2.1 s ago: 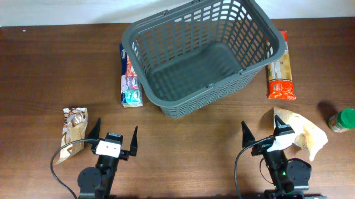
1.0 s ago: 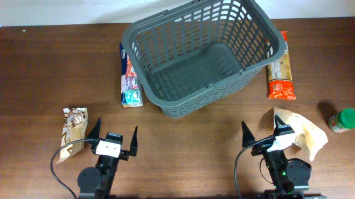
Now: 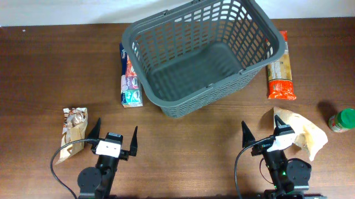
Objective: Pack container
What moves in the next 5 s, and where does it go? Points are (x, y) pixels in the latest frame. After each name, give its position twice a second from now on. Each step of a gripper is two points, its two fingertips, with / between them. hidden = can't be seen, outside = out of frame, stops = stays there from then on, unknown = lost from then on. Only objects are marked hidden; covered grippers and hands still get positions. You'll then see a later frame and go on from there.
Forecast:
robot's left gripper: (103, 120)/(133, 126) (103, 120)/(133, 126) (122, 121)/(148, 133) (143, 128)/(161, 151) (157, 147)/(165, 181) (144, 136)/(158, 172) (131, 108)/(152, 143) (88, 73)/(128, 101) (63, 95)/(110, 111) (81, 100)/(125, 128) (45, 62)/(97, 78)
robot's right gripper: (245, 122)/(273, 116) (245, 122)/(273, 116) (246, 121)/(275, 116) (241, 124)/(267, 117) (232, 134)/(255, 118) (260, 119)/(293, 105) (282, 119)/(324, 99) (264, 117)/(297, 103) (268, 105)/(304, 87) (251, 79)/(280, 63) (224, 91)/(251, 69)

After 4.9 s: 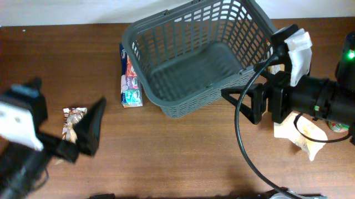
robot's left gripper: (47, 80)/(99, 95) (76, 39)/(122, 48) (115, 68)/(156, 75) (160, 109)/(199, 121) (172, 133)/(208, 148) (180, 144)/(212, 158) (191, 138)/(191, 138) (203, 132)/(203, 132) (210, 127)/(210, 127) (208, 120)/(208, 120) (203, 118)/(203, 118)
robot's right gripper: (225, 91)/(251, 69) (235, 75)/(269, 58) (266, 47)/(312, 40) (240, 33)/(278, 20) (273, 19)/(309, 14) (265, 22)/(268, 22) (264, 26)/(264, 26) (268, 40)/(268, 40) (269, 43)/(269, 43) (269, 46)/(269, 46) (268, 48)/(268, 48)

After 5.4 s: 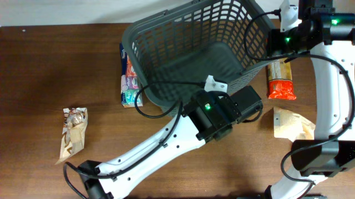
grey plastic basket: (202, 57) (203, 56) (205, 53) (210, 50) (214, 48) stops
robot's left gripper: (201, 115)/(201, 115) (190, 107)/(190, 107) (181, 103)/(181, 103) (167, 98)/(167, 98) (159, 92)/(159, 92) (159, 91)/(159, 91) (141, 95)/(141, 95) (57, 121)/(74, 117) (28, 133)/(76, 120) stops
robot's right gripper: (268, 48)/(268, 48) (269, 50)/(269, 50) (268, 54)/(268, 54) (268, 59)/(268, 59) (268, 63)/(268, 63) (268, 62)/(268, 62) (289, 36)/(289, 36) outside (328, 39)/outside (318, 50)/(321, 52) (290, 38)/(290, 38)

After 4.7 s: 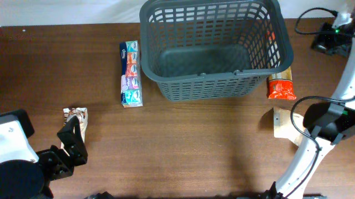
grey plastic basket: (215, 48) (215, 48) (213, 47) (202, 47) (194, 46) (184, 46) stops
robot's left gripper: (27, 133)/(75, 120) (31, 132)/(78, 120) (39, 132)/(86, 121) (39, 132)/(86, 121) (39, 132)/(86, 121) (39, 132)/(86, 121) (39, 132)/(86, 121) (24, 131)/(74, 117) (27, 121)/(76, 105) (33, 104)/(73, 89) (57, 86)/(88, 79)
robot's right gripper: (312, 47)/(312, 47) (284, 36)/(284, 36) (283, 36)/(283, 36) (268, 36)/(268, 36) (261, 38)/(261, 38) (257, 39)/(257, 39) (284, 42)/(296, 47) (314, 25)/(345, 37) (338, 61)/outside (332, 69)/outside (332, 69)/outside

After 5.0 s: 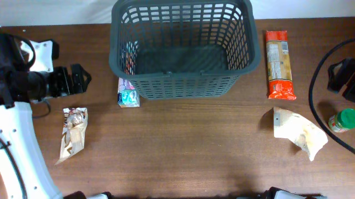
robot's left gripper: (58, 84)/(89, 78) (70, 82)/(95, 76) (73, 94)/(98, 87) (89, 98)/(114, 95) (90, 98)/(116, 96) (98, 99)/(123, 98) (104, 100)/(129, 100) (104, 99)/(129, 99) (108, 100)/(132, 97) (104, 100)/(128, 95) (101, 97)/(115, 92)

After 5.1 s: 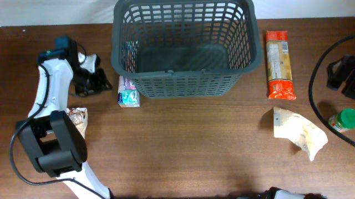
grey plastic basket: (186, 45) (186, 45) (186, 45) (188, 45) (190, 45) (192, 45) (193, 45) (196, 45) stops
robot's left gripper: (104, 89)/(109, 87) (90, 46)/(90, 46) (97, 45)/(97, 45) (111, 42)/(111, 42) (119, 42)/(119, 42) (119, 42)/(119, 42) (120, 43)/(120, 43) (124, 44)/(124, 44) (111, 45)/(111, 45) (56, 68)/(66, 61) (43, 78)/(69, 62)

